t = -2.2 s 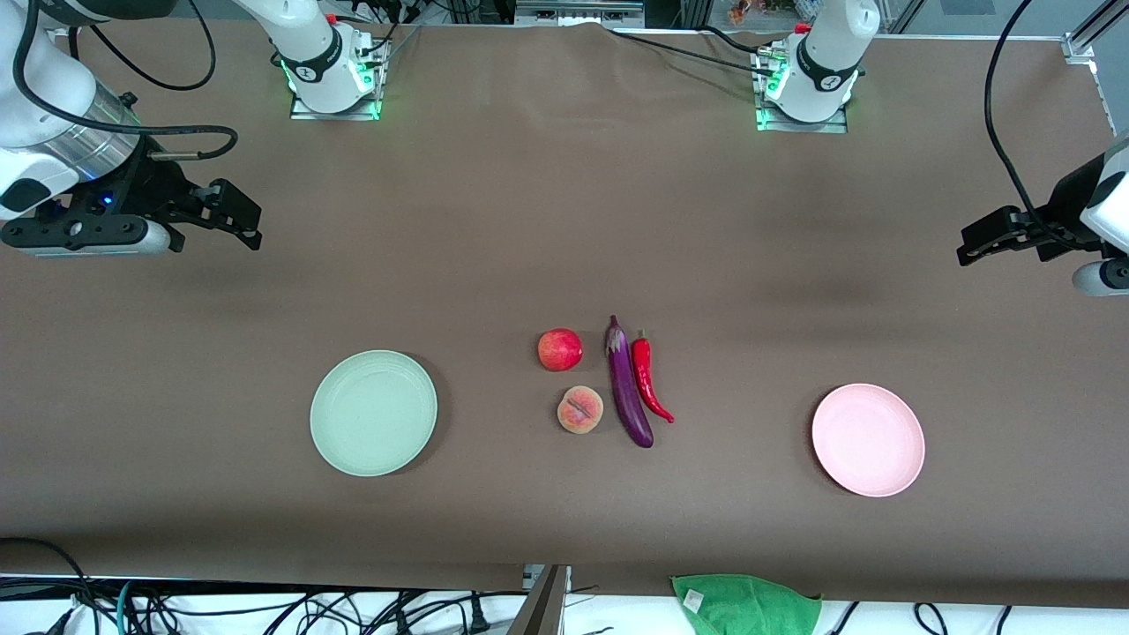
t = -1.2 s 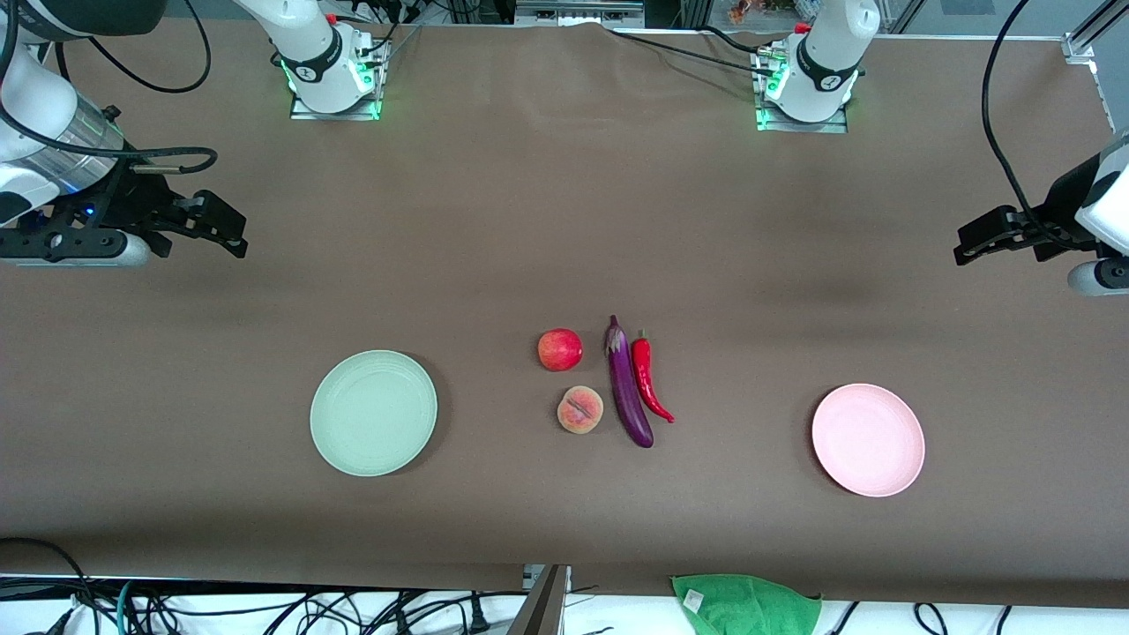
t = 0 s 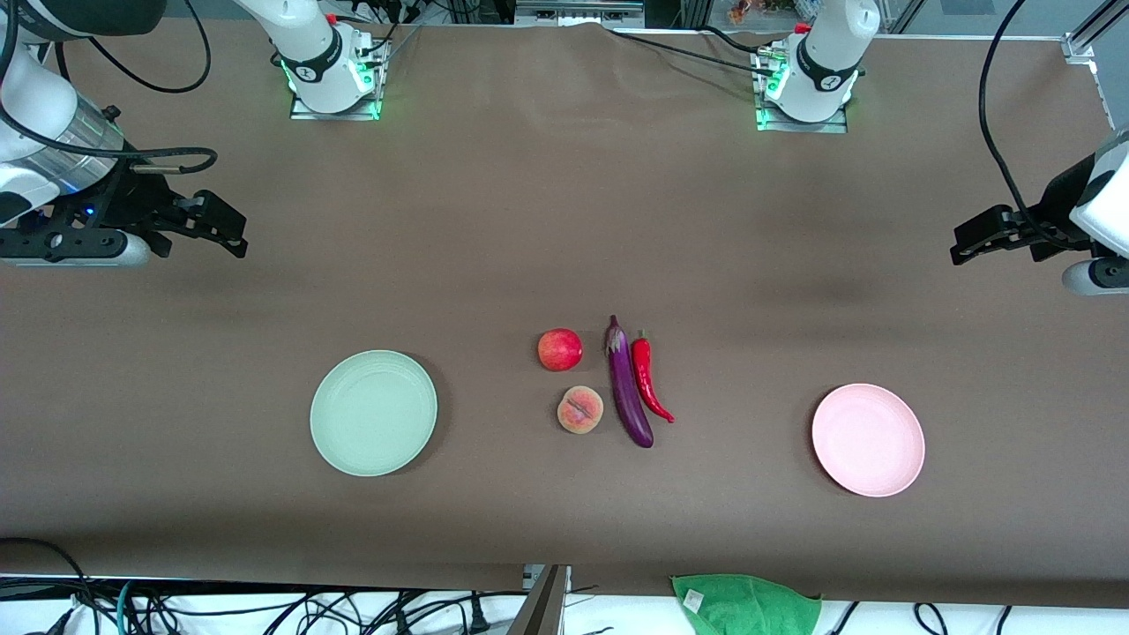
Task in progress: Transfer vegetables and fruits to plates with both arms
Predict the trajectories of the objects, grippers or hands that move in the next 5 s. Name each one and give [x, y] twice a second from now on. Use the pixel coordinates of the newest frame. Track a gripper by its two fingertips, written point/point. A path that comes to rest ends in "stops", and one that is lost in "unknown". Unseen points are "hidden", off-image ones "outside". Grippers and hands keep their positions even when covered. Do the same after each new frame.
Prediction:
robot's left gripper: [954, 257]/[1031, 251] [954, 257]/[1031, 251] [957, 271]/[1033, 264] [927, 285]/[999, 280] [789, 316]/[854, 312] [690, 353]/[745, 350] [658, 372]/[708, 369] [657, 379]/[705, 376] [653, 376]/[700, 374] stops
robot's right gripper: [172, 251]/[240, 252] [172, 251]/[241, 252] [166, 259]/[238, 246] [175, 260]/[247, 246] [182, 260]/[252, 244] [184, 260]/[254, 245] [288, 280]/[348, 259] [437, 323]/[487, 305] [540, 317]/[587, 307] [539, 334]/[585, 324] [538, 349]/[584, 339]

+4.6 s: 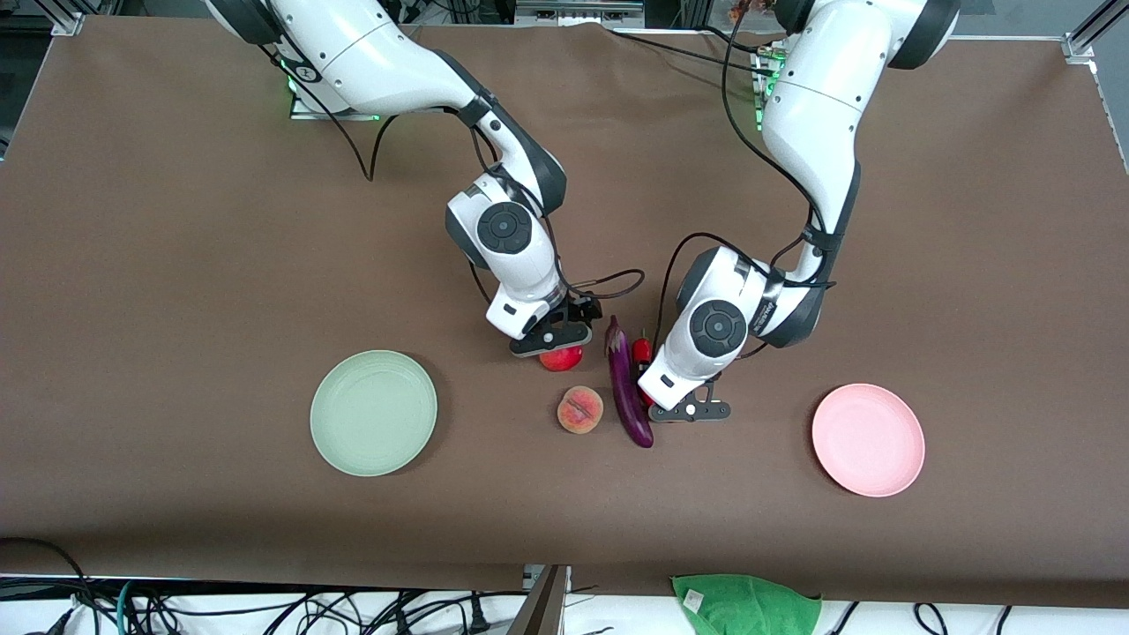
red pomegranate: [559, 349] [559, 349] [552, 353] [492, 377] [420, 398] [413, 398] hidden hidden [457, 386] stops
red chili pepper: [647, 379] [649, 379] [652, 379] [664, 378] [695, 385] [780, 407] [838, 420] [856, 427] [847, 433] stops
pale green plate: [374, 413] [374, 413] [374, 413] [374, 413] [374, 413] [375, 413] [396, 407] [420, 400] stops
robot's left gripper: [650, 372]/[696, 370] [652, 376]/[698, 373] [648, 376]/[694, 372] [653, 371]/[689, 368] [680, 377]/[692, 376] [776, 404]/[789, 404] [854, 411]/[867, 413] [850, 416]/[872, 419] [793, 416]/[839, 420] [705, 400]/[751, 398] [696, 401]/[742, 398]
robot's right gripper: [540, 336]/[586, 326] [537, 354]/[582, 344] [537, 364]/[577, 356] [473, 388]/[515, 377] [398, 407]/[437, 386] [381, 411]/[425, 388] [445, 383]/[493, 374] [493, 375]/[542, 374] [540, 389]/[587, 393] [556, 395]/[601, 398] [552, 412]/[595, 412]

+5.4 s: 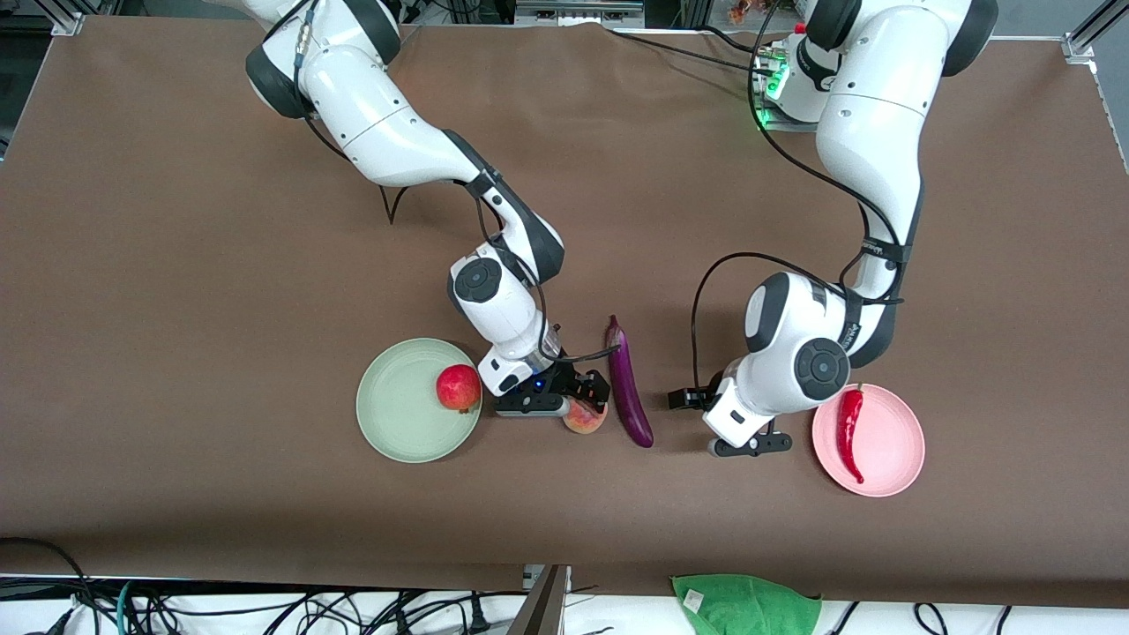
peach: [584, 409] [570, 401] [488, 400] [404, 399] [382, 406] stops
purple eggplant: [626, 383] [626, 383] [627, 383] [629, 383] [716, 411] [769, 417] [813, 417] [858, 418] [874, 423] [890, 429] [894, 430]
robot's left gripper: [680, 397]/[727, 392] [662, 393]/[708, 387] [622, 380]/[667, 372] [618, 377]/[645, 373] [696, 398]/[715, 397] [808, 412]/[827, 417] [857, 397]/[875, 404] [850, 390]/[886, 403] [858, 389]/[907, 408] [929, 381]/[991, 405] [987, 292]/[1061, 303]
robot's right gripper: [559, 411]/[599, 410] [548, 399]/[584, 401] [450, 394]/[489, 386] [383, 404]/[417, 390] [380, 387]/[424, 368] [341, 341]/[393, 321] [271, 233]/[333, 212] [153, 205]/[224, 190] [99, 217]/[177, 204] [101, 221]/[177, 208] [107, 239]/[181, 227]

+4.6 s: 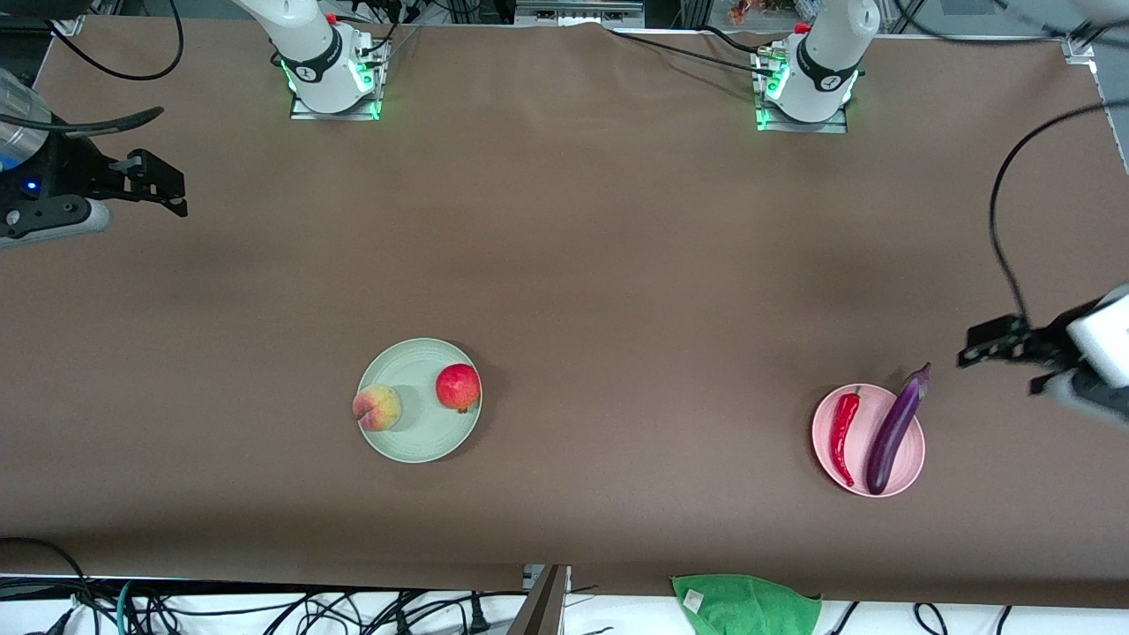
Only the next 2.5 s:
robot's left gripper: [960, 362]/[1028, 386] [988, 266]/[1060, 272] [981, 228]/[1058, 226] stops

